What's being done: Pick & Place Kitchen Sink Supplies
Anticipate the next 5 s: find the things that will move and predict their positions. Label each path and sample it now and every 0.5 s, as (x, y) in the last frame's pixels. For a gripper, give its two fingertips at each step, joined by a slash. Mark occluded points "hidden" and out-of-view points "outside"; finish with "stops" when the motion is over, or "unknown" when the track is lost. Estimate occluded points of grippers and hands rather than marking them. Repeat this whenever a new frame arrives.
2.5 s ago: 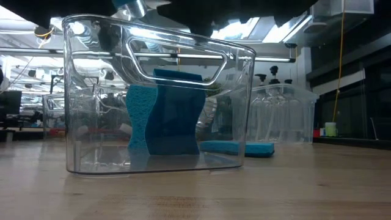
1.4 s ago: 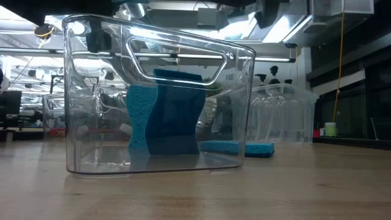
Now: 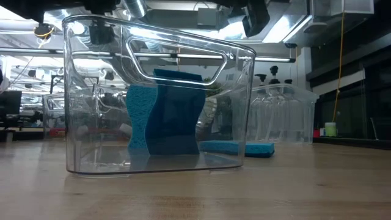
robot's right gripper: outside outside (187, 1)/outside (178, 10)/outside outside outside outside outside outside outside outside

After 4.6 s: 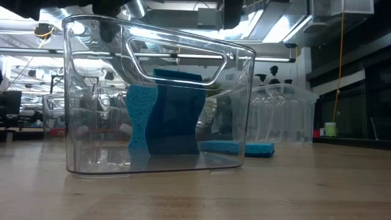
blue sponge: hidden (176, 0) (189, 1) (192, 6) (197, 7) (197, 6) (195, 5) (189, 9) (182, 12) (181, 13) (179, 13)
robot's left gripper: outside outside (111, 24)/(102, 11) (98, 31)/(88, 20) (94, 41)/(85, 32) (97, 49)/(90, 41) (103, 54)/(97, 47) (103, 53)/(97, 46) (103, 53)/(98, 45) (104, 50)/(98, 42) (104, 46)/(98, 38)

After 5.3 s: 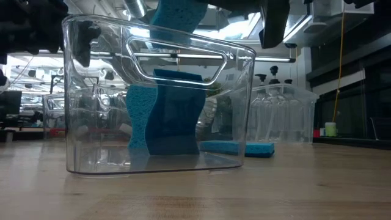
blue sponge: (178, 14) (178, 17) (177, 17) (177, 17) (175, 18) (172, 23) (172, 23) (171, 23) (168, 21) (165, 22) (164, 32)
robot's left gripper: (101, 32)/(94, 24) (114, 7)/(110, 6) (143, 2)/(140, 2) (159, 12)/(155, 14) (159, 11)/(151, 13) (166, 30)/(162, 32) (165, 30)/(165, 31) (165, 31)/(165, 31) (159, 27)/(159, 27) (156, 22)/(156, 22) (156, 40)/(156, 40)
robot's right gripper: outside outside outside outside outside outside outside (184, 4)/outside outside outside outside

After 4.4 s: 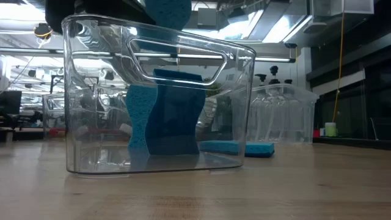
clear plastic bin: (156, 99) (156, 99) (158, 99) (161, 100) (165, 100) (169, 100) (174, 100) stops
blue sponge: (166, 20) (164, 28) (166, 47) (168, 63) (169, 66) (169, 70) (169, 75) (169, 81) (170, 84) (169, 88) (166, 99)
dark blue scrub sponge: (175, 113) (175, 113) (177, 113) (180, 114) (183, 114) (185, 114) (188, 114) (189, 114) (190, 114) (190, 115) (189, 118)
blue sponge: (145, 117) (145, 117) (148, 117) (150, 117) (152, 117) (153, 117) stops
blue sponge: (237, 149) (237, 149) (238, 149) (240, 149) (241, 149) (243, 149) stops
robot's left gripper: (156, 25)/(156, 25) (155, 30)/(155, 30) (162, 40)/(161, 40) (162, 56)/(162, 56) (161, 56)/(161, 57) (162, 59)/(162, 60) (164, 62)/(163, 65) (160, 68)/(157, 75) (161, 65)/(155, 79) (161, 63)/(153, 81) (154, 54)/(148, 73)

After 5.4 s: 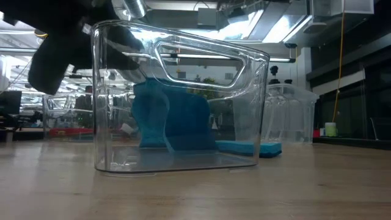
robot's left gripper: (144, 49)/(139, 67) (117, 18)/(114, 21) (93, 39)/(90, 36) (86, 60)/(82, 52) (88, 35)/(77, 24) (106, 43)/(102, 38) (111, 69)/(110, 67) (110, 79)/(110, 79) (112, 81)/(112, 81) (111, 87)/(111, 87) (111, 87)/(111, 87)
robot's right gripper: outside outside outside outside outside (207, 0)/(206, 7) (205, 11)/(205, 16) (206, 17)/(207, 19) (205, 17)/(207, 17) (215, 26)/(218, 32) (259, 29)/(255, 35)

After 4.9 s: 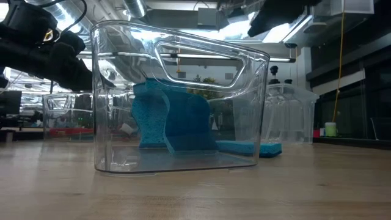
robot's right gripper: (249, 27)/(247, 35) (290, 85)/(285, 80) (283, 88)/(279, 83) (282, 94)/(276, 90) (279, 92)/(273, 89) (274, 111)/(265, 104) (283, 119)/(275, 113) (284, 130)/(274, 122) (275, 134)/(266, 125) (276, 156)/(266, 144) (266, 155)/(262, 149)

